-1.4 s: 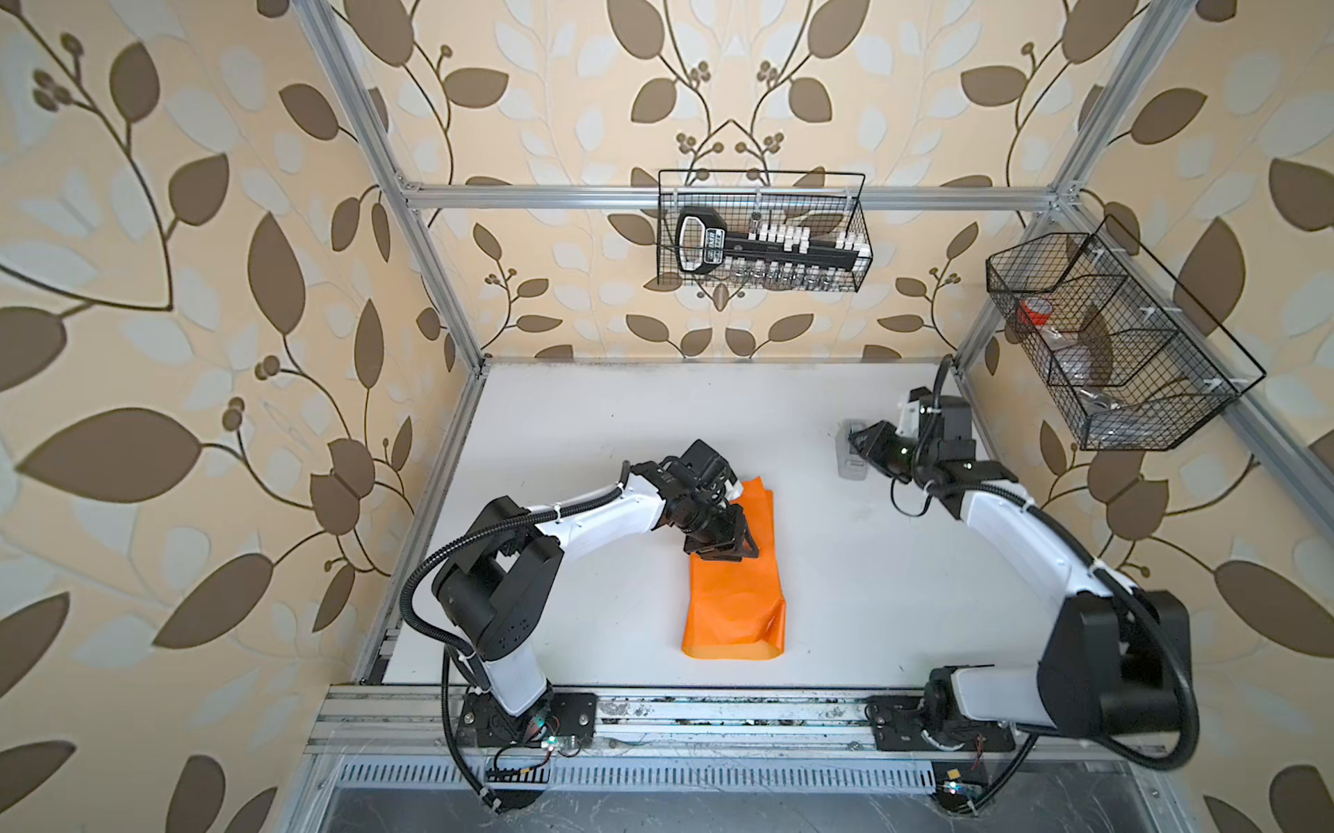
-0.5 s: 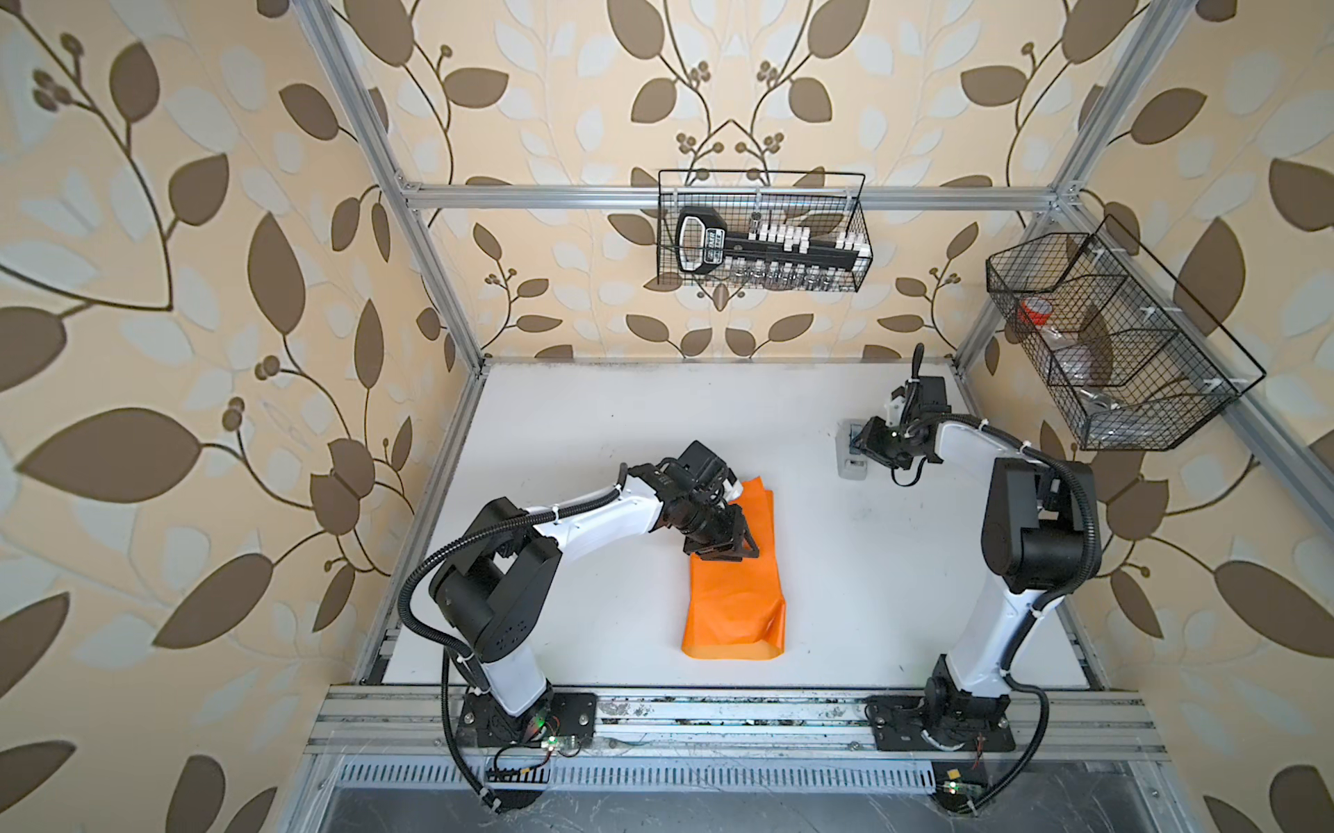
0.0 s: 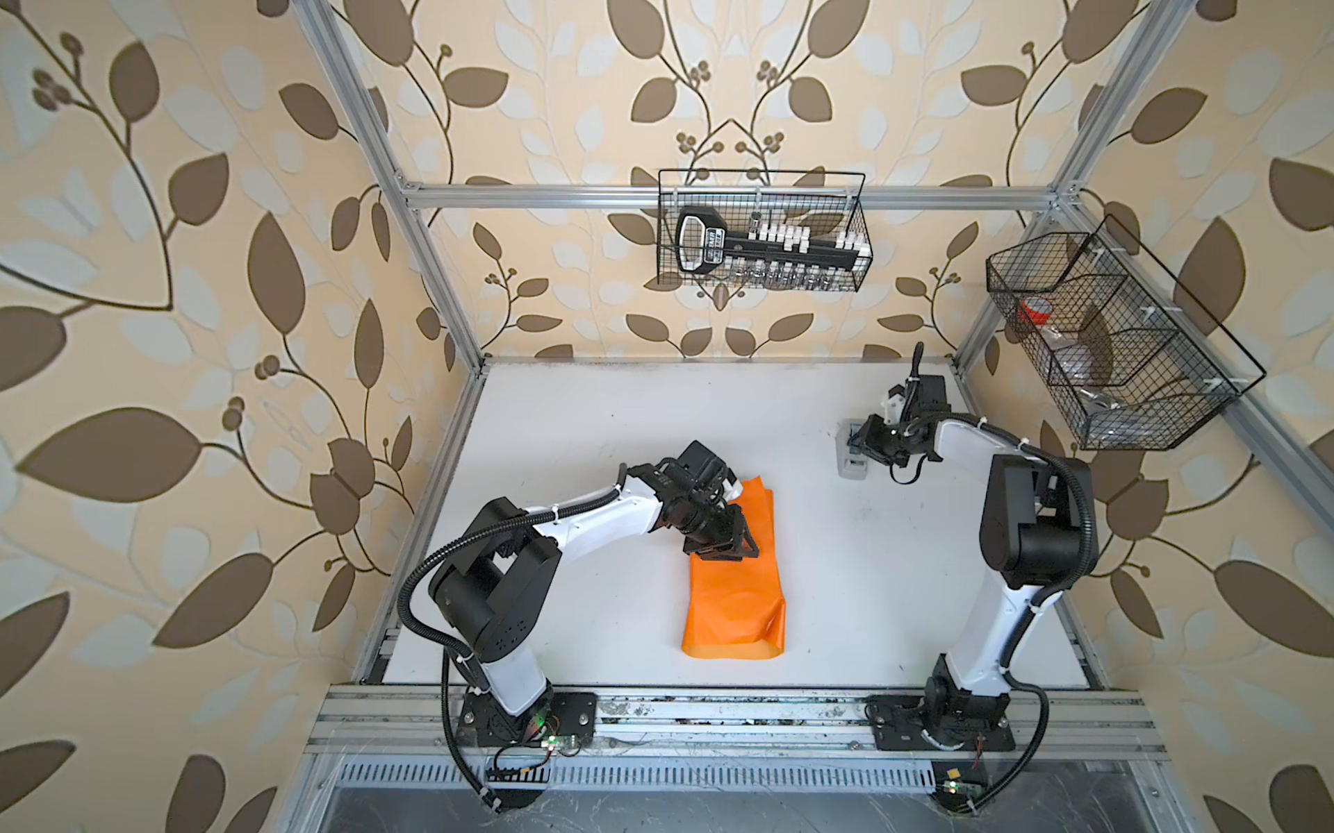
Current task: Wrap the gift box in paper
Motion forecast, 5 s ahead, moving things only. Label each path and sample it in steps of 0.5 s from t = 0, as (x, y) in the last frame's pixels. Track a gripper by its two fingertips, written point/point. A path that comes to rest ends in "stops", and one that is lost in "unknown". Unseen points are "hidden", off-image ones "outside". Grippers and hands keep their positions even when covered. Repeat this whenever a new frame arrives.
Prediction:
robot's right gripper: (850, 441)/(860, 447) (850, 443)/(861, 449) (850, 444)/(861, 450) (850, 448)/(860, 454) (850, 449)/(855, 453) (854, 452)/(854, 453) (856, 450)/(856, 451) (855, 472)/(856, 473) (856, 481)/(856, 482) stops

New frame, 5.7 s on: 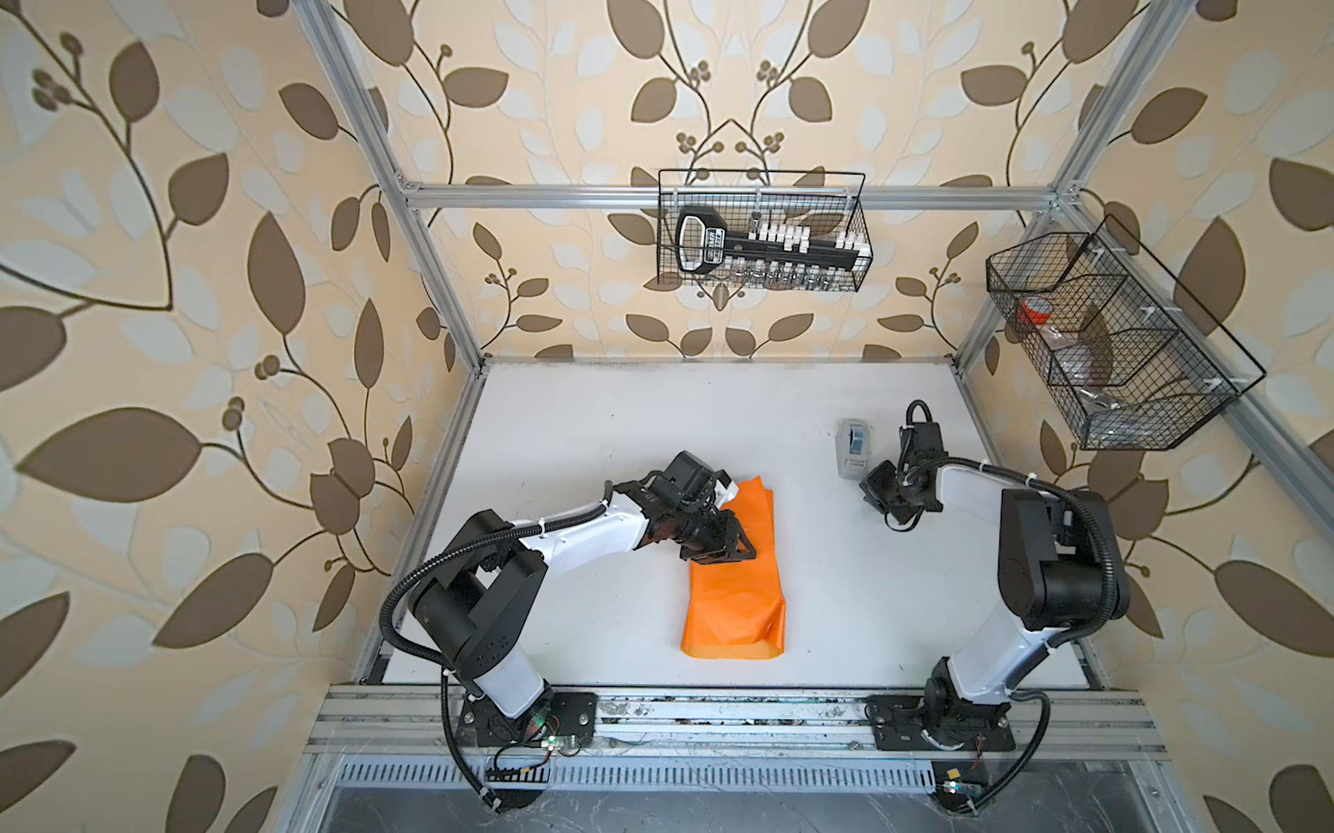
piece of clear tape: (859, 477) (850, 481) (822, 498) (794, 514) (773, 512) (762, 511) (756, 515) (752, 520) (752, 525) (763, 518) (743, 526)
robot's right gripper: (868, 498)/(869, 499) (848, 494)/(849, 495) (805, 531)/(806, 533) (797, 519)/(804, 532) (776, 517)/(785, 535) (764, 516)/(772, 534) (757, 521)/(769, 538) (754, 525)/(772, 541) (752, 533)/(774, 550) (776, 518)/(794, 533) (734, 528)/(756, 540)

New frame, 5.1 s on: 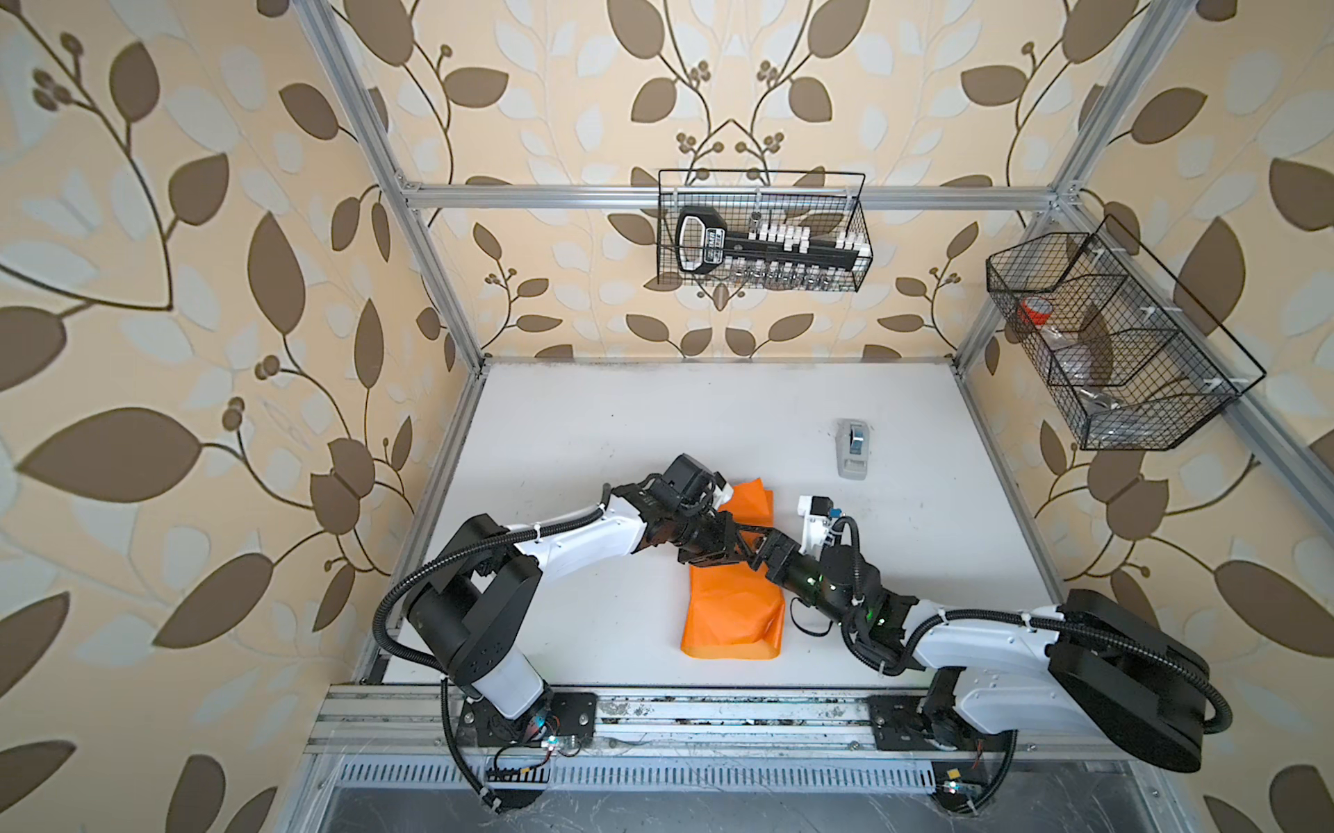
robot's right gripper: (733, 528)/(754, 541) (740, 523)/(761, 536) (738, 527)/(761, 540) (738, 526)/(761, 540) (739, 525)/(762, 539) (739, 527)/(761, 541) (739, 528)/(760, 542) (739, 528)/(761, 541) (756, 527)/(786, 537) (751, 527)/(776, 536) (742, 532)/(765, 541)

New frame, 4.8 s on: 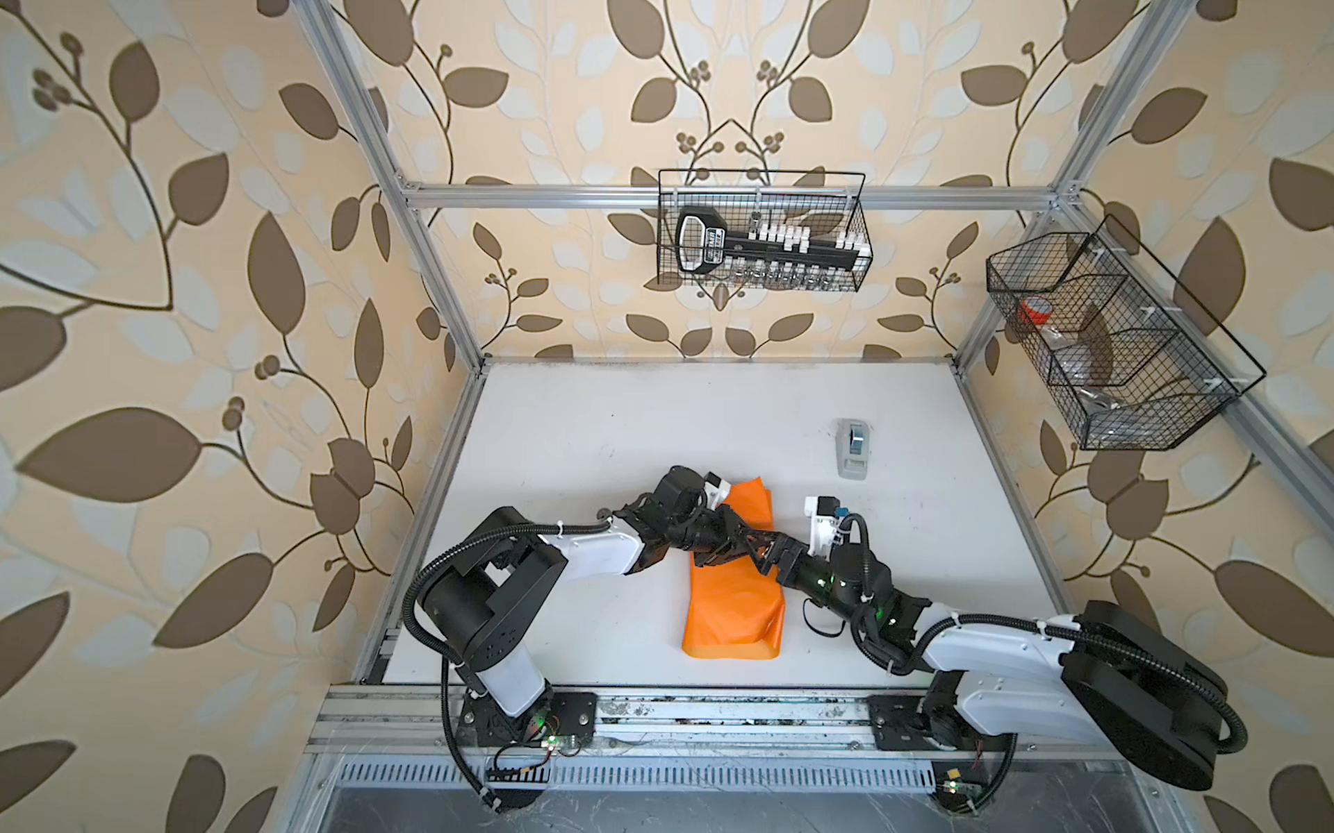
robot's right gripper: (741, 533)/(765, 542) (738, 529)/(762, 538) (736, 530)/(762, 538) (734, 531)/(762, 538) (732, 534)/(760, 540) (747, 522)/(776, 529) (786, 512)/(806, 523) (766, 511)/(782, 520) (762, 519)/(784, 527) (768, 518)/(795, 528) (779, 510)/(801, 521)

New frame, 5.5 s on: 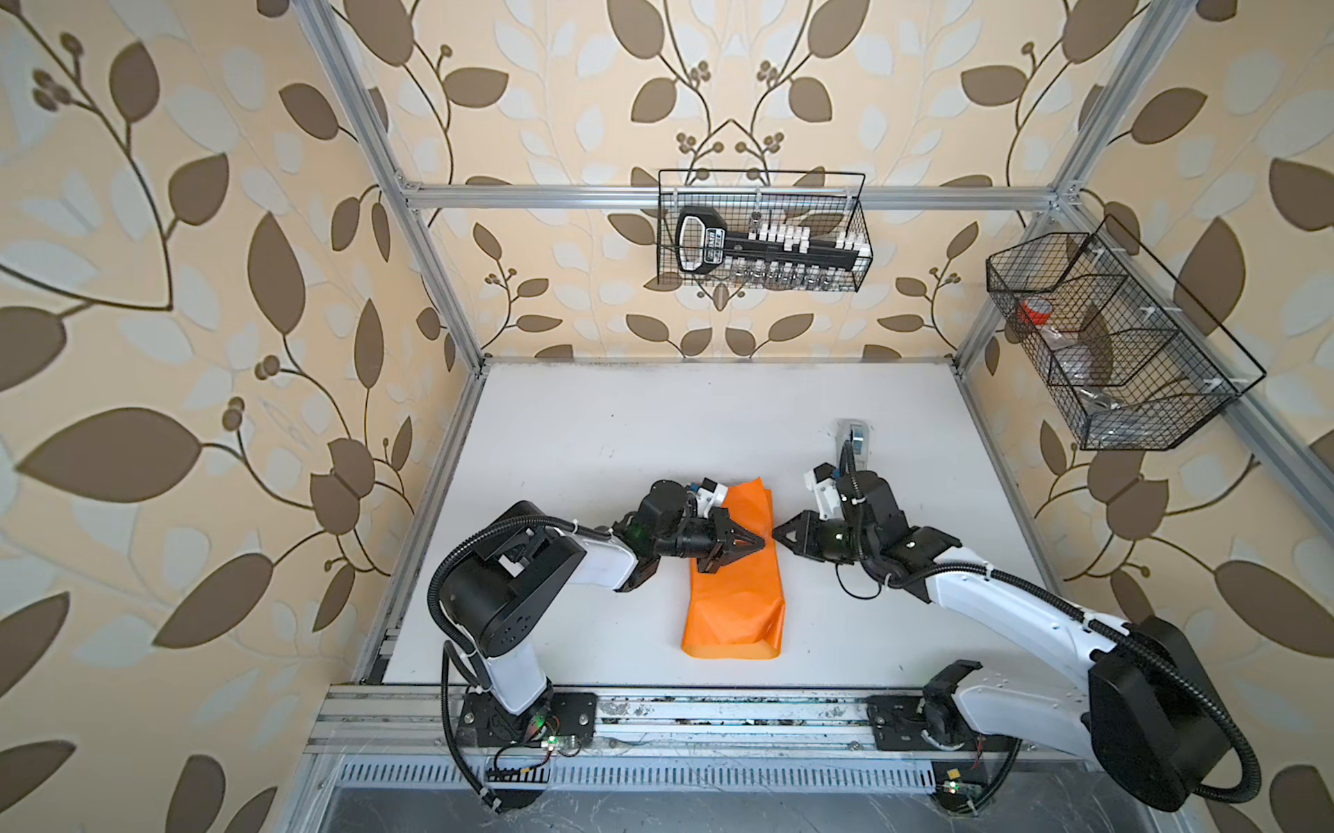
robot's right gripper: (774, 532)/(778, 534) (767, 547)/(771, 549) (767, 548)/(771, 550) (773, 550)/(777, 551) (806, 518)/(819, 531) (779, 513)/(788, 532) (771, 506)/(775, 525) (804, 493)/(807, 509) (787, 523)/(791, 548) (789, 506)/(787, 532) (792, 508)/(790, 536)

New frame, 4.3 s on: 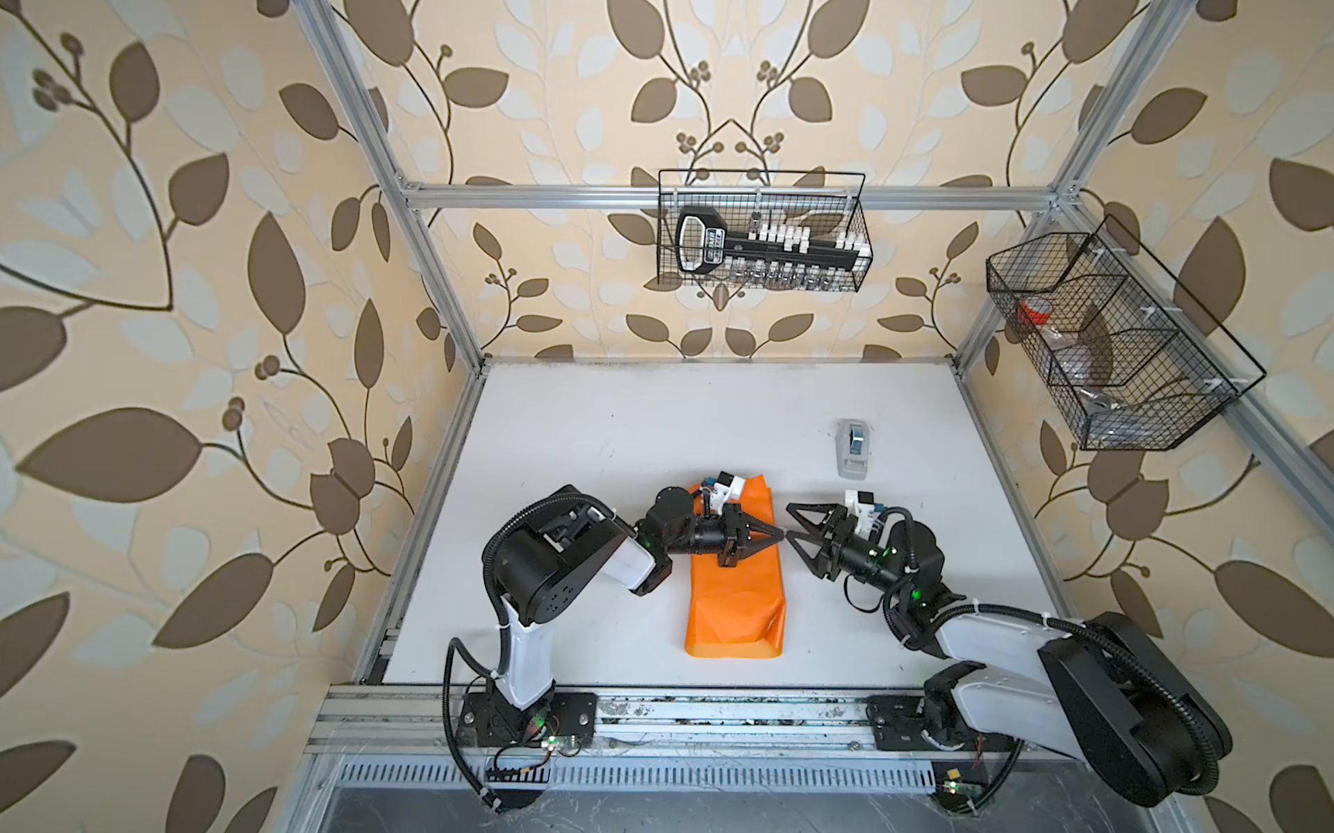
robot's right gripper: (788, 509)/(787, 535) (789, 509)/(786, 536) (787, 514)/(787, 543) (780, 510)/(779, 539) (778, 503)/(775, 526) (787, 501)/(784, 518) (789, 506)/(788, 515) (791, 509)/(790, 511) (796, 511)/(796, 511) (821, 508)/(821, 508) (804, 511)/(804, 511)

